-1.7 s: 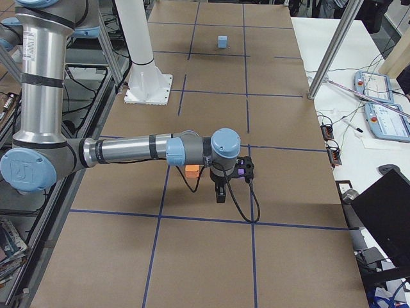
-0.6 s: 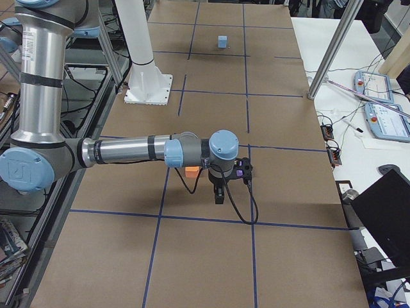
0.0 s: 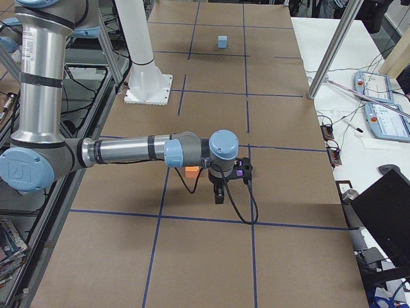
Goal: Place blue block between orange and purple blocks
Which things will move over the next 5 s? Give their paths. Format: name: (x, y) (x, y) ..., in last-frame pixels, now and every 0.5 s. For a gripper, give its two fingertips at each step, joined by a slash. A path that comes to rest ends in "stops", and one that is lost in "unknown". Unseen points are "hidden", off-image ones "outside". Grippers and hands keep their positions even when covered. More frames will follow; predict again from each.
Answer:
light blue block: (222, 42) (222, 42) (222, 42) (222, 42) (222, 43) (224, 56) (225, 69) (226, 81) (226, 89) stops
robot's left gripper: outside/(219, 2) outside/(220, 4) (223, 16)/(222, 21) (224, 32)/(224, 38) (221, 40)/(221, 47) (222, 46)/(222, 50) (225, 64)/(225, 67) (225, 84)/(224, 89) (225, 89)/(224, 94) (230, 81)/(228, 89) (231, 55)/(231, 62)
robot's right gripper: (217, 178)/(218, 200) (217, 177)/(218, 199) (217, 177)/(219, 198) (217, 177)/(218, 199) (217, 177)/(219, 198) (217, 176)/(219, 198) (217, 176)/(219, 198) (218, 176)/(219, 197) (218, 175)/(220, 196) (221, 165)/(222, 185) (230, 129)/(232, 146)

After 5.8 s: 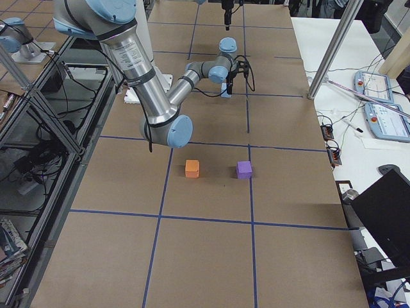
light blue block: (226, 90) (226, 90) (226, 90) (226, 94) (224, 114) (223, 133) (222, 152) (220, 167) stops
robot's right gripper: (231, 82)/(230, 95) (229, 79)/(228, 90) (226, 84)/(226, 94) (227, 87)/(227, 94) (229, 90)/(229, 98) (223, 121)/(222, 130) (221, 149)/(221, 158) (220, 162)/(219, 171) (219, 165)/(219, 174) (218, 163)/(218, 172) (218, 159)/(219, 174)

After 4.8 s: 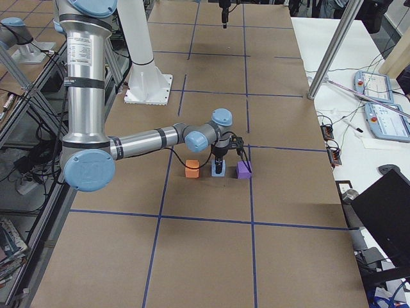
robot's left gripper: (226, 25)/(224, 31) (226, 19)/(222, 26) (230, 3)/(225, 9) outside outside stops
robot's right gripper: (218, 161)/(218, 173) (222, 159)/(223, 176) (221, 177)/(223, 198) (210, 189)/(214, 212) (207, 190)/(210, 213) stops

